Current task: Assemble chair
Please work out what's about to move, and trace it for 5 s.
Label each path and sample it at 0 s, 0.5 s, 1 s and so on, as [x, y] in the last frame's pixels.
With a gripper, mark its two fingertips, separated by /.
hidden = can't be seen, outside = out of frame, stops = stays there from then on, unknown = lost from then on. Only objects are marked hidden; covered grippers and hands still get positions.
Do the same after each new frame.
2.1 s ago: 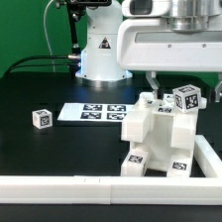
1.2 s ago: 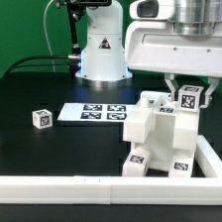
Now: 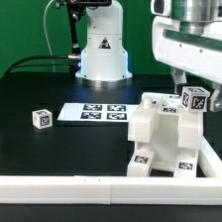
gripper: [187, 97]/[205, 108] [178, 98]/[220, 103] [175, 102]/[212, 103] [185, 102]/[203, 104] [187, 101]/[201, 106] [192, 101]/[201, 107] [176, 100]/[216, 108] [171, 103]/[215, 105] [181, 103]/[206, 105] [186, 102]/[202, 106] [192, 103]/[200, 108]

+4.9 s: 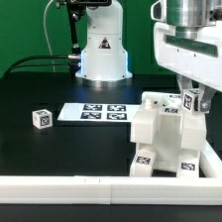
white cube nut: [195, 101] [197, 101] [199, 101] [199, 101] [199, 102] [197, 101] [201, 102] [199, 102] [198, 102] [198, 102] [196, 101]
white chair assembly: [169, 136] [171, 136] [171, 136] [171, 136] [171, 136] [171, 136] [174, 134] [172, 135] stops
gripper: [191, 103]/[200, 108] [191, 102]/[203, 111] [185, 100]/[220, 109] [179, 103]/outside [190, 105]/[208, 107] [191, 104]/[205, 108] [200, 103]/[204, 109] [195, 100]/[212, 112] [190, 101]/outside [169, 107]/[214, 108] [183, 107]/[202, 109]

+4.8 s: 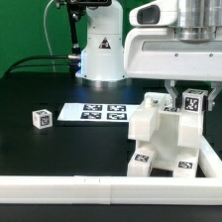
white cube nut: [195, 101] [199, 102] [203, 103] [202, 103] [201, 103] [200, 103] [199, 103] [199, 103] [196, 101] [197, 102] [199, 103]
white chair assembly: [168, 136] [175, 136] [178, 137] [177, 137] [177, 138] [176, 138] [176, 138] [176, 138] stops
gripper: [178, 107]/[207, 108] [186, 106]/[203, 109] [191, 104]/[199, 110] [193, 103]/[195, 109] [195, 103]/[193, 109] [191, 101]/[202, 114] [182, 102]/[211, 113] [176, 104]/[215, 110] [188, 105]/[203, 109] [194, 106]/[198, 112] [198, 106]/[197, 112]

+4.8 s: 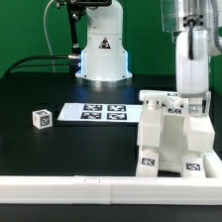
gripper: [197, 107]/[197, 112] [198, 106]/[196, 115] [192, 89]/[196, 100] [182, 80]/[188, 88] [155, 74]/[170, 80] [140, 70]/[165, 71] [111, 67]/[134, 69] [103, 72]/[123, 75] [64, 88]/[96, 89] [56, 91]/[92, 89] [37, 96]/[73, 94]

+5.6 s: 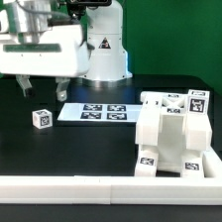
white cube nut: [42, 119] [42, 119] [42, 119] [42, 119] [46, 119] [48, 118] [47, 118] [46, 118] [49, 119] [50, 120] [56, 123]
gripper: [32, 98]/[56, 101] [36, 99]/[52, 104] [35, 109]/[44, 116] [36, 114]/[44, 121] [41, 115]/[45, 119] [44, 116]/[50, 120] [41, 115]/[45, 119] [40, 115]/[47, 119] [48, 115]/[45, 119] [52, 116]/[44, 120] [62, 120]/[48, 122]

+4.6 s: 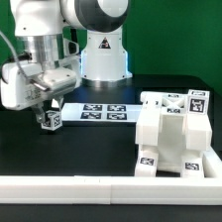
white cube nut: [52, 121] [57, 123] [58, 124] [55, 123] stops
gripper: [55, 116]/[45, 120] [62, 120]/[49, 122] [64, 121]/[50, 122] [61, 120]/[47, 122] [66, 118]/[37, 121] [67, 108]/[46, 115] [62, 108]/[53, 116] [52, 109]/[63, 115] [42, 113]/[71, 115] [42, 118]/[74, 117] [43, 119]/[75, 116]

